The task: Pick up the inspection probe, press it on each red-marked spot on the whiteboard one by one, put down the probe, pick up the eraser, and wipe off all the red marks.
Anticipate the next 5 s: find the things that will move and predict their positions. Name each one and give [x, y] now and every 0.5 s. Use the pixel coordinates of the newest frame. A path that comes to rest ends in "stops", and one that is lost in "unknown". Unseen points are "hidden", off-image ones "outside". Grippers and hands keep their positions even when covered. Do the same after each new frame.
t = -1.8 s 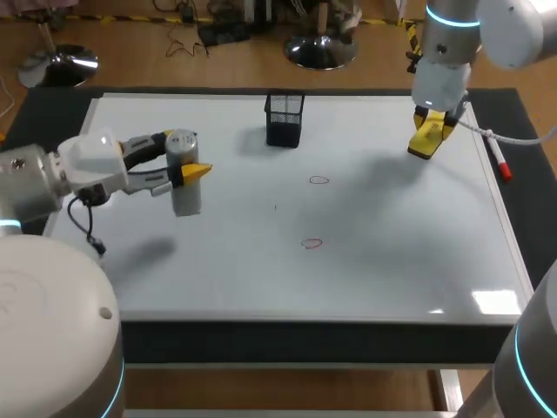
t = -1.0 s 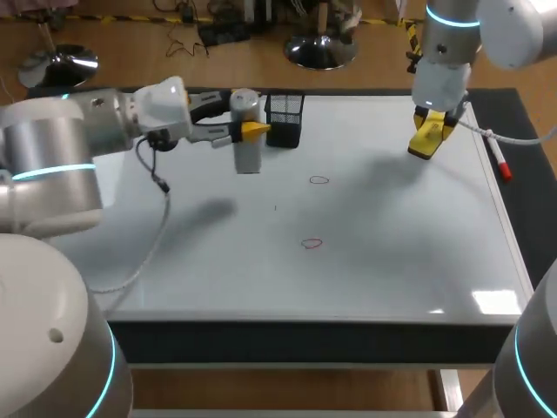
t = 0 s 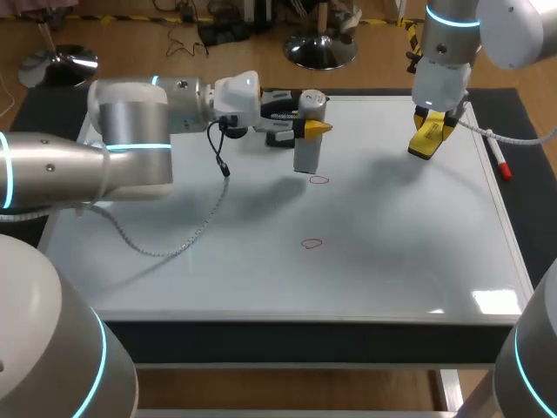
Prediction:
grey inspection probe: [309, 132] [319, 137] [323, 140] [323, 141] [324, 143] [323, 143] [316, 136] [306, 123] [309, 82] [325, 44] [329, 31]
robot's left gripper: [323, 110] [333, 116] [339, 117] [338, 119] [337, 123] [335, 122] [329, 116] [320, 103] [323, 59] [339, 19] [346, 4]

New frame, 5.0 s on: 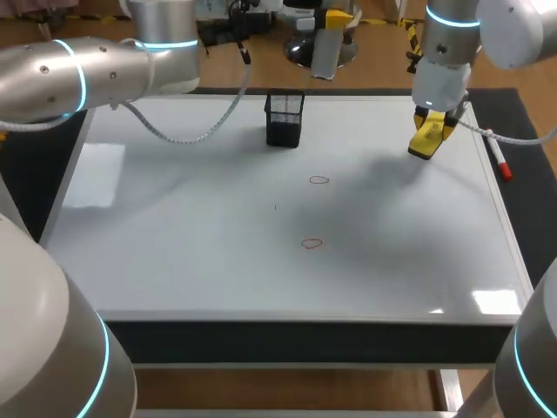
yellow whiteboard eraser: [429, 135] [429, 135] [429, 135] [419, 136] [380, 148] [340, 160] [314, 168] [315, 175] [325, 176] [349, 170] [381, 161]
robot's right gripper: [433, 131] [433, 131] [433, 131] [423, 131] [384, 141] [341, 154] [313, 161] [311, 168] [325, 170] [350, 168] [385, 154]

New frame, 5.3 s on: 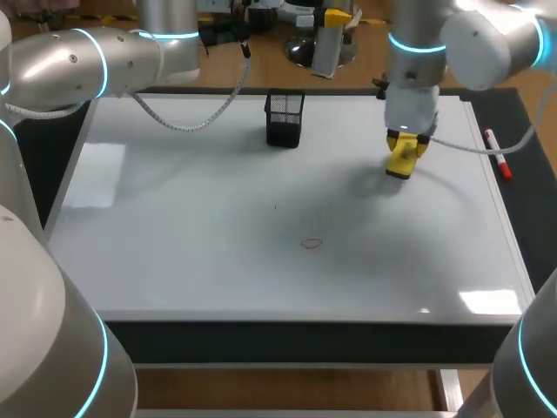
grey inspection probe: [329, 30] [329, 30] [329, 30] [330, 29] [337, 28] [340, 45] [332, 96] [323, 152] [324, 189] [323, 198] [324, 204]
yellow whiteboard eraser: [404, 155] [417, 156] [426, 157] stops
robot's left gripper: [346, 4] [346, 4] [346, 4] [346, 4] [356, 3] [358, 23] [352, 76] [340, 133] [342, 172] [341, 181] [346, 189]
robot's right gripper: [407, 150] [427, 152] stops

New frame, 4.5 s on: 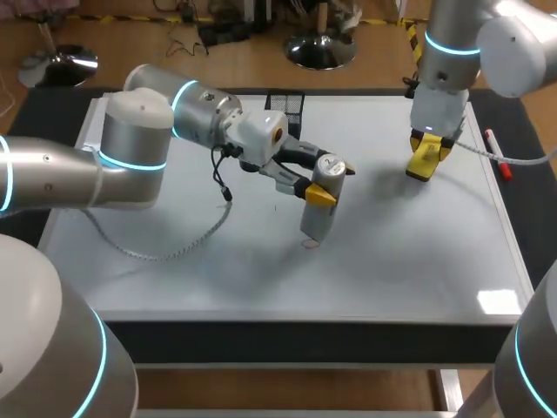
grey inspection probe: [323, 198] [324, 204] [323, 209] [320, 209] [318, 210] [316, 208] [313, 199] [288, 171] [260, 141] [234, 126] [207, 118]
robot's left gripper: [341, 181] [346, 189] [341, 194] [334, 195] [331, 196] [329, 196] [328, 187] [304, 155] [271, 122] [242, 107] [216, 99]

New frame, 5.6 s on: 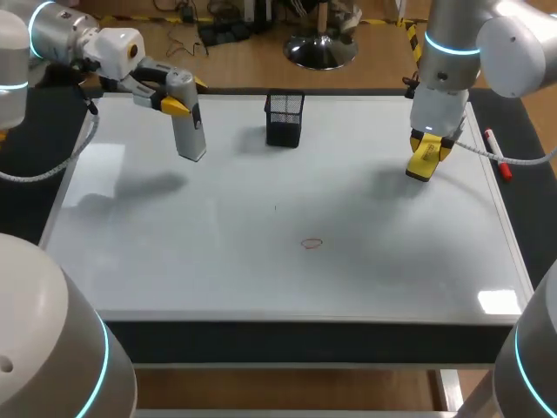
yellow whiteboard eraser: [426, 157] [426, 157] [426, 159] [406, 180] [369, 205] [329, 226] [311, 235] [304, 240] [319, 237] [342, 233] [347, 212]
robot's right gripper: [430, 152] [430, 152] [430, 154] [411, 171] [375, 200] [328, 217] [304, 230] [302, 233] [318, 230] [342, 226] [347, 207]

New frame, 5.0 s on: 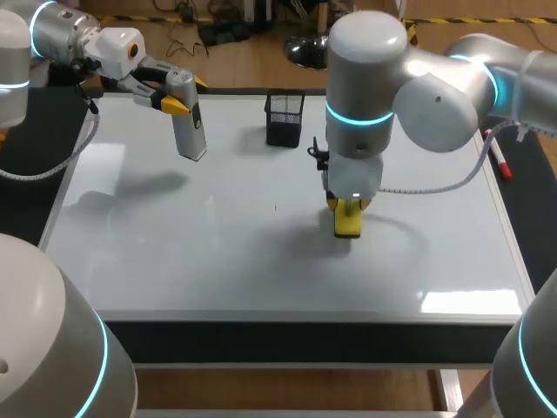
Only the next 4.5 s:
yellow whiteboard eraser: [347, 212] [358, 191] [359, 190] [355, 162] [351, 134] [349, 127] stops
robot's right gripper: [347, 207] [358, 183] [358, 183] [354, 147] [350, 126] [347, 120] [349, 122] [349, 123] [362, 114] [388, 98]

